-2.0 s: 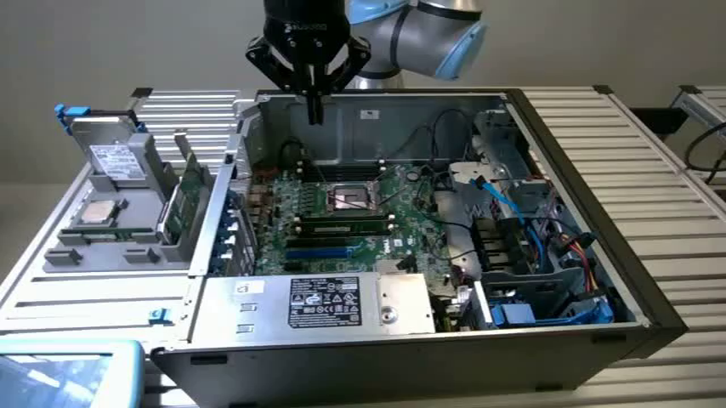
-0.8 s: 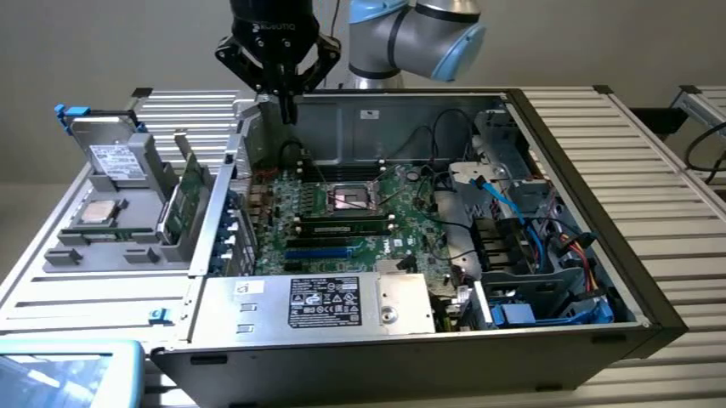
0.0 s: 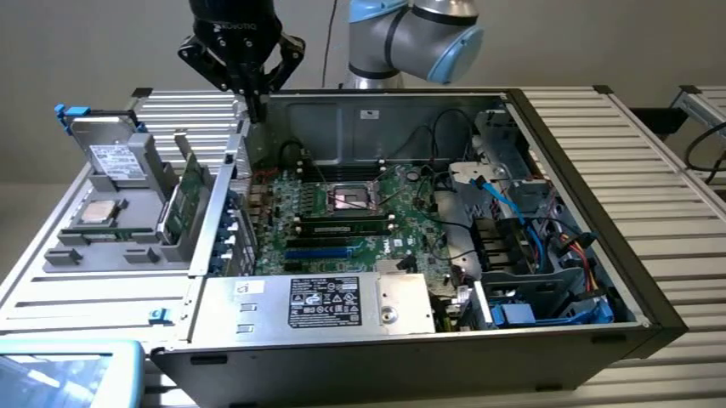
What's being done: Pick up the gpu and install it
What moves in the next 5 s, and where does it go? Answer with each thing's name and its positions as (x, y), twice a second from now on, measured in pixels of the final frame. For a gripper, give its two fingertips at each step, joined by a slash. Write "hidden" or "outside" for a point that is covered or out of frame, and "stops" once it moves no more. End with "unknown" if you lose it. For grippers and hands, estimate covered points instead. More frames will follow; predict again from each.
gripper: (260, 118)/(259, 118) (241, 118)/(240, 118) (222, 119)/(221, 119) (203, 119)/(202, 119) (184, 120)/(183, 120) (166, 120)/(165, 120) (153, 119)/(152, 119) stops

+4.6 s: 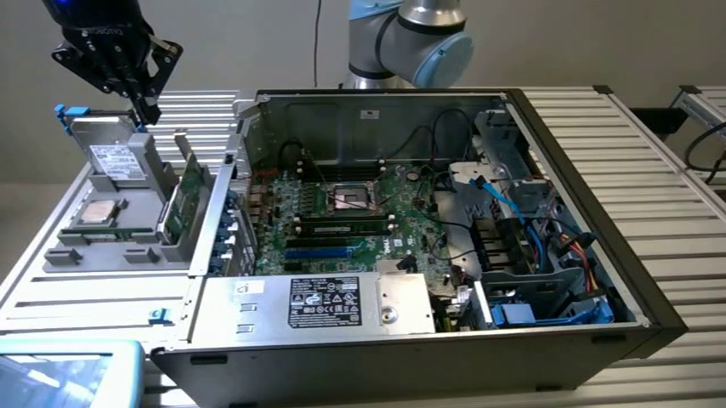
gripper: (153, 120)/(152, 120) (153, 120)/(152, 120) (157, 121)/(148, 120) (164, 120)/(137, 120) (159, 124)/(127, 123) (159, 130)/(127, 129) (160, 136)/(129, 135) (162, 142)/(131, 141) (163, 147)/(132, 146) (162, 149)/(132, 148) (161, 153)/(131, 153)

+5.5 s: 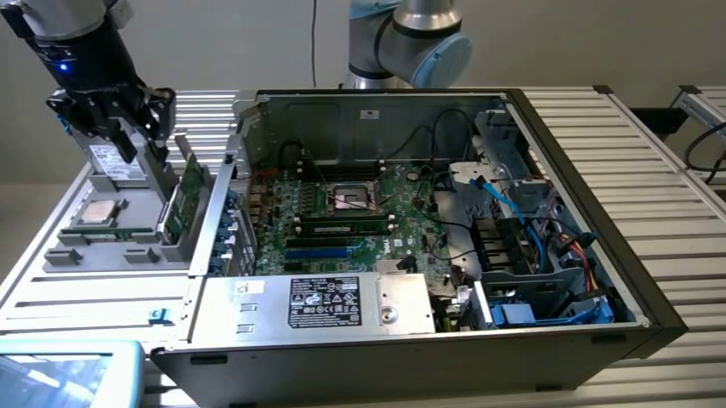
gripper: (163, 159)/(134, 159) (166, 165)/(136, 164) (167, 170)/(138, 170) (169, 174)/(139, 175) (170, 177)/(140, 178) (171, 179)/(142, 181) (174, 183)/(145, 184) (179, 187)/(150, 188) (181, 191)/(153, 192) (183, 195)/(155, 197) (186, 200)/(158, 201)

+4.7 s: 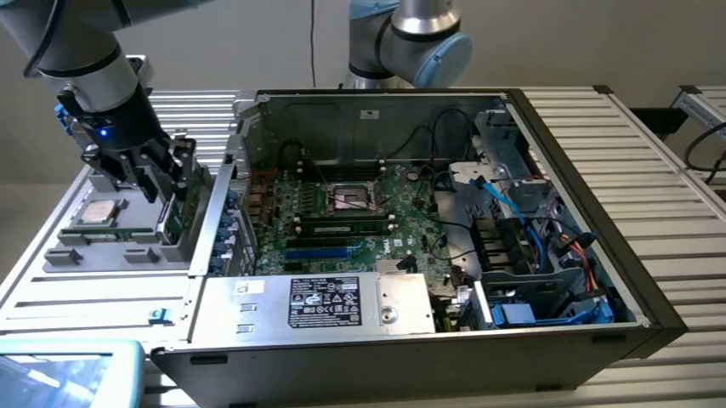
gripper: (184, 197)/(156, 198) (187, 201)/(160, 202) (190, 205)/(163, 206) (192, 207)/(165, 208) (192, 207)/(166, 209) (193, 207)/(167, 209) (193, 208)/(167, 209) (189, 209)/(173, 209) (187, 209)/(175, 209) (186, 207)/(174, 207) (183, 200)/(170, 200)

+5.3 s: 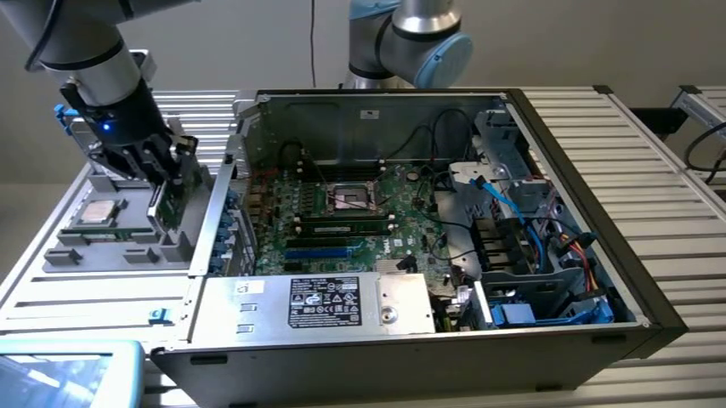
green graphics card: (172, 187) (167, 176) (163, 165) (159, 153) (156, 142) (152, 130) (149, 118) (154, 112) (159, 107) (175, 106) (192, 107)
gripper: (180, 193)/(167, 194) (175, 184)/(162, 184) (170, 173)/(157, 173) (164, 160)/(150, 160) (160, 146)/(146, 147) (157, 132)/(142, 133) (155, 118)/(140, 118) (159, 108)/(143, 108) (168, 105)/(152, 106) (183, 105)/(167, 105) (200, 104)/(184, 104)

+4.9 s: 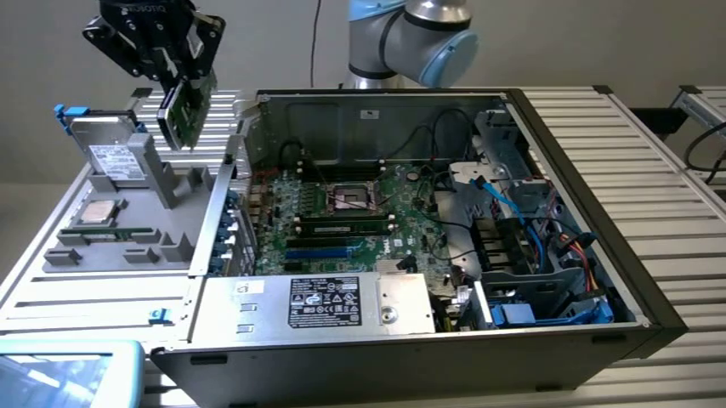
green graphics card: (188, 107) (205, 107) (223, 107) (242, 108) (260, 108) (278, 109) (295, 110) (311, 112) (327, 113) (341, 114) (344, 114)
gripper: (197, 104)/(181, 105) (215, 104)/(199, 104) (233, 103)/(217, 103) (253, 103)/(237, 103) (272, 102)/(256, 103) (290, 102)/(274, 102) (306, 103)/(291, 103) (321, 105)/(305, 105) (337, 106)/(321, 106) (349, 107)/(333, 107) (352, 107)/(336, 107)

